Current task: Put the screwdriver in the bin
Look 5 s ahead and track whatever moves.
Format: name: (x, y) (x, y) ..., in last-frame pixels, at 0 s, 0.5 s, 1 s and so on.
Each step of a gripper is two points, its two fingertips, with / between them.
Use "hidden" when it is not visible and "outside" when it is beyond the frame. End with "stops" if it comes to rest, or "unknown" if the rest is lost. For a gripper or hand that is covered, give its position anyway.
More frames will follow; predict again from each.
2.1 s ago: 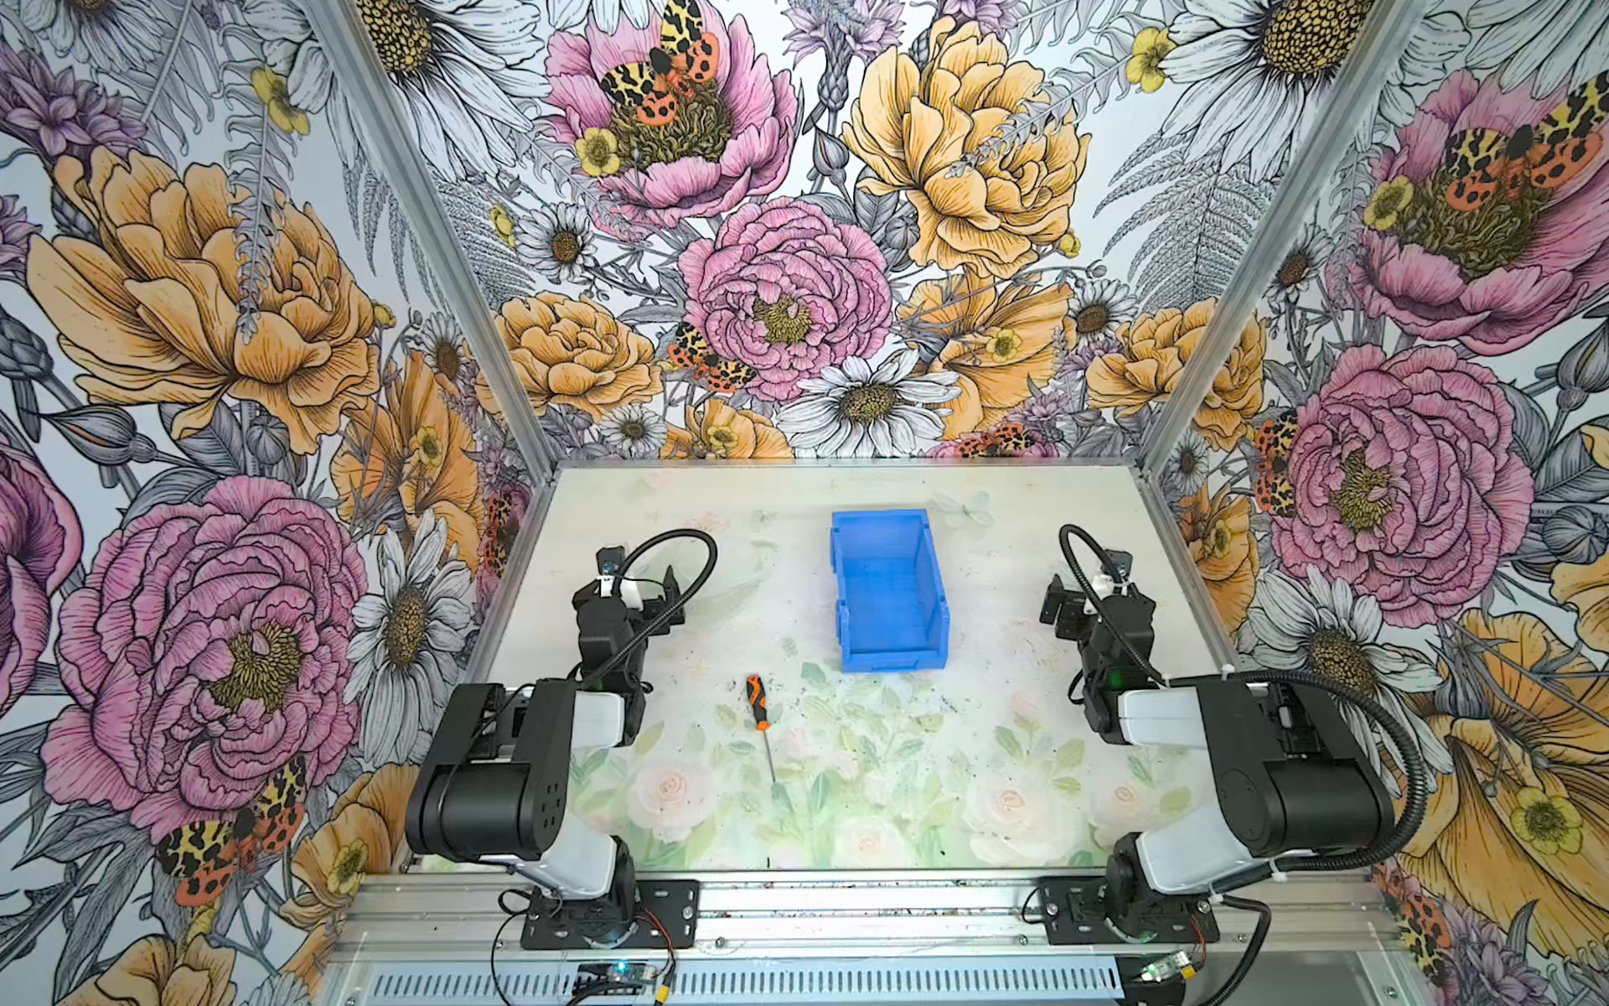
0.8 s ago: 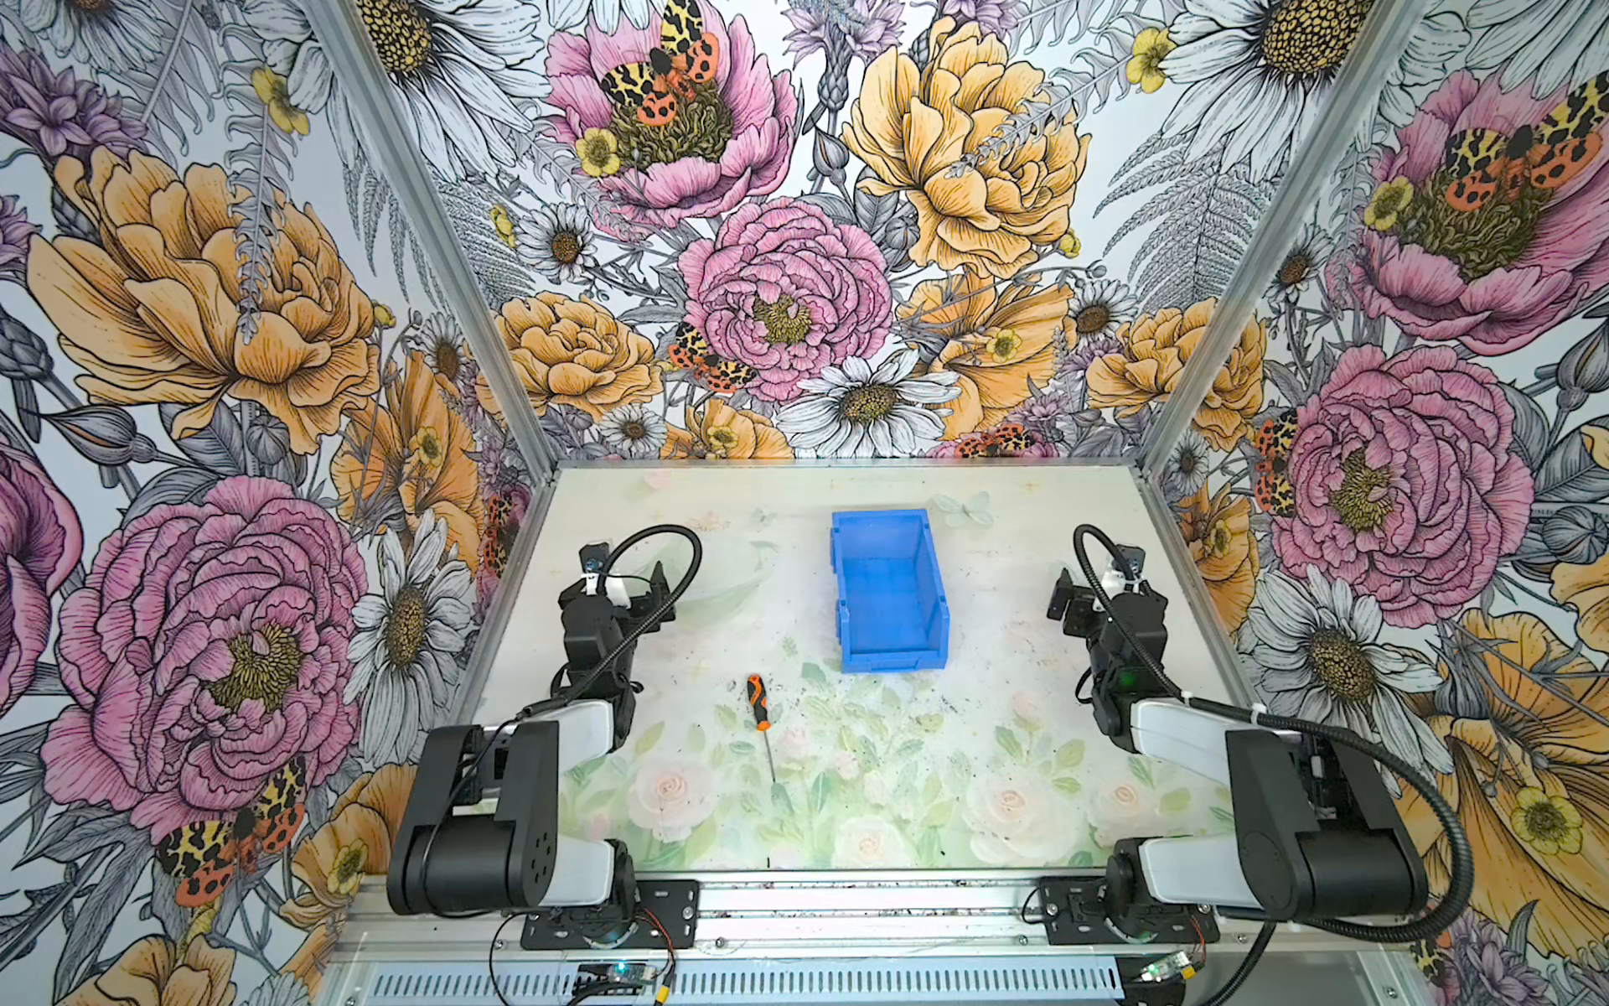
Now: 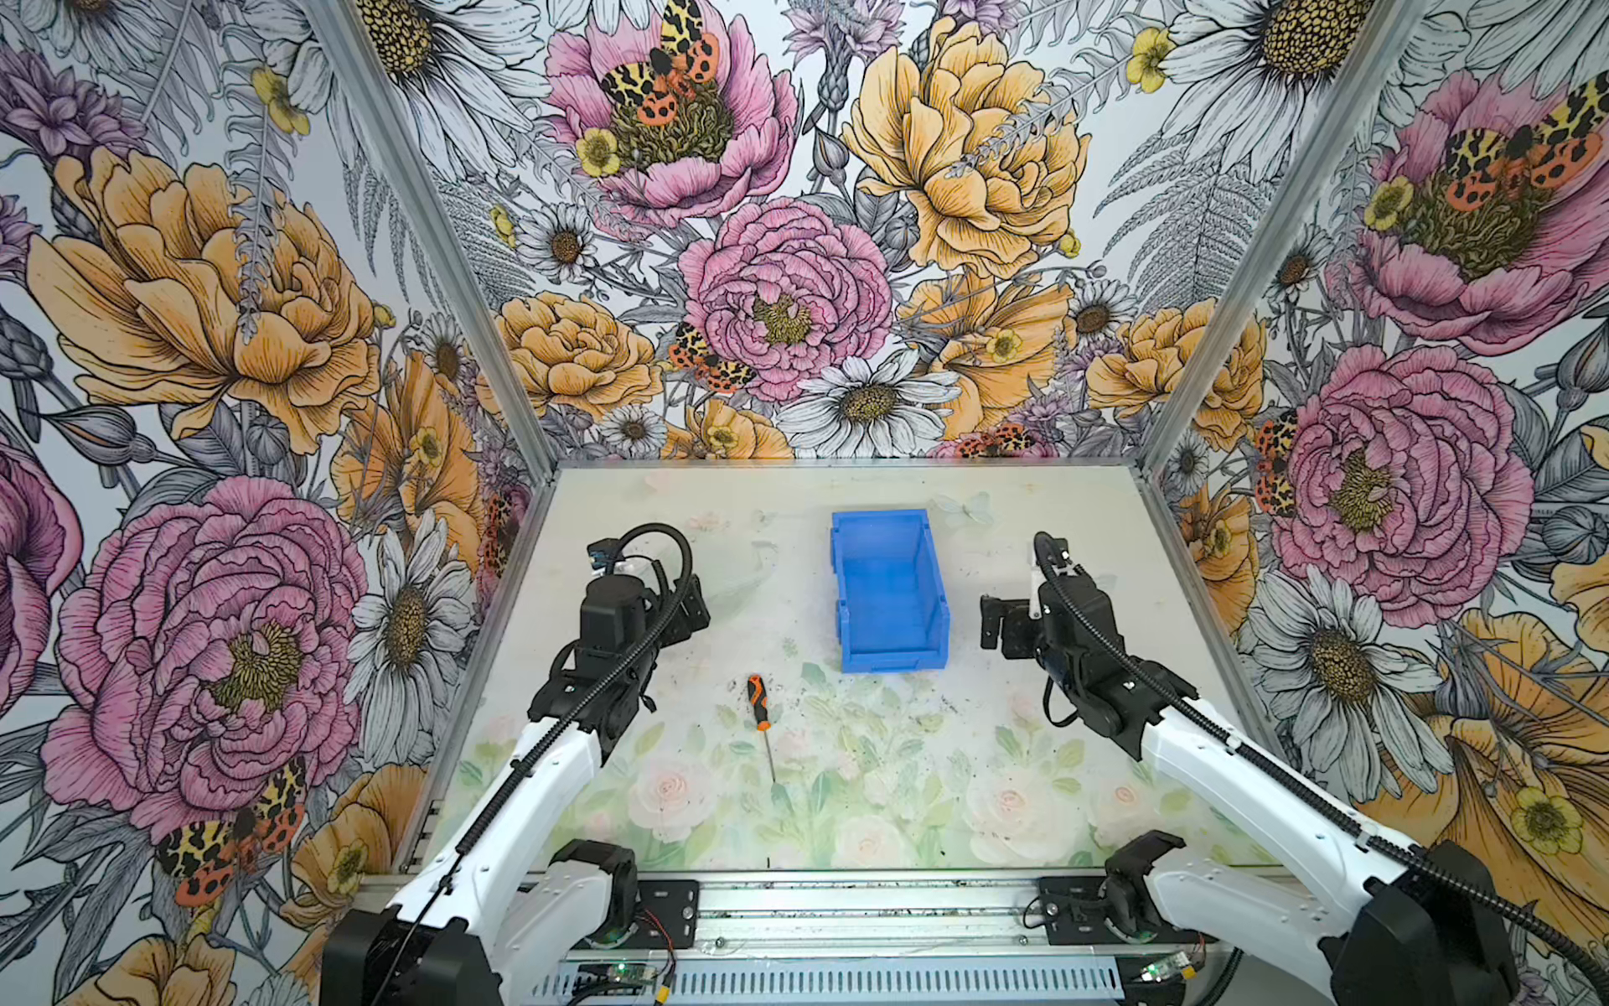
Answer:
orange and black screwdriver: (762, 722) (762, 722) (762, 722) (762, 722) (760, 722) (770, 717) (798, 679) (861, 613) (896, 590) (890, 586) (890, 602)
left gripper: (636, 573)/(696, 578) (702, 630)/(755, 640) (730, 678)/(785, 684) (729, 703)/(782, 703) (741, 706)/(770, 706) (755, 702)/(777, 702) (784, 664)/(806, 664) (848, 598)/(871, 598) (884, 575)/(907, 575) (877, 573)/(900, 573) (877, 589)/(900, 589)
right gripper: (983, 599)/(1036, 599) (919, 676)/(963, 669) (903, 731)/(949, 714) (902, 732)/(948, 714) (906, 718)/(952, 703) (917, 704)/(962, 689) (931, 683)/(977, 670) (955, 658)/(1003, 647) (965, 651)/(1013, 641) stops

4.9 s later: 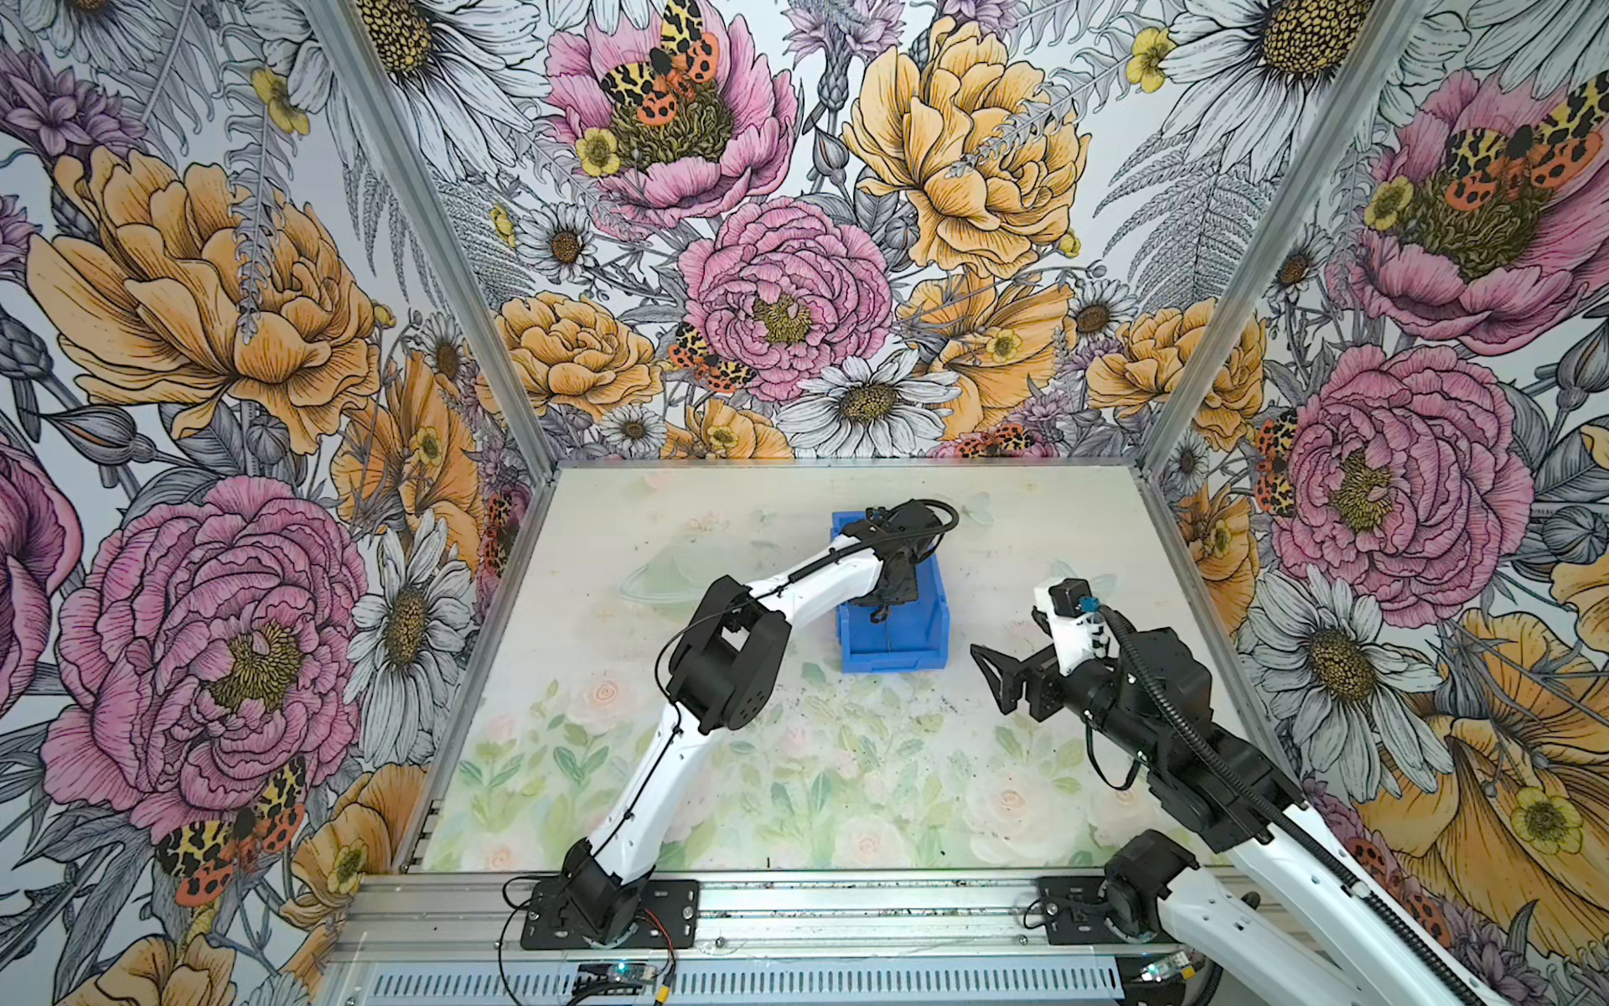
left gripper: (877, 589)/(900, 589) (877, 593)/(900, 593) (873, 594)/(907, 594) (870, 587)/(912, 587) (882, 557)/(940, 559) (792, 571)/(850, 576) (646, 579)/(709, 584) (571, 623)/(638, 623) (576, 606)/(641, 606) (582, 586)/(646, 586) (593, 576)/(654, 577)
right gripper: (970, 646)/(1018, 636) (981, 640)/(1029, 632) (987, 637)/(1037, 629) (990, 638)/(1041, 631) (1004, 640)/(1055, 633) (1020, 623)/(1076, 618) (1049, 617)/(1107, 615) (1062, 636)/(1124, 634) (1061, 621)/(1121, 619) (1050, 586)/(1110, 583) (1048, 586)/(1106, 583)

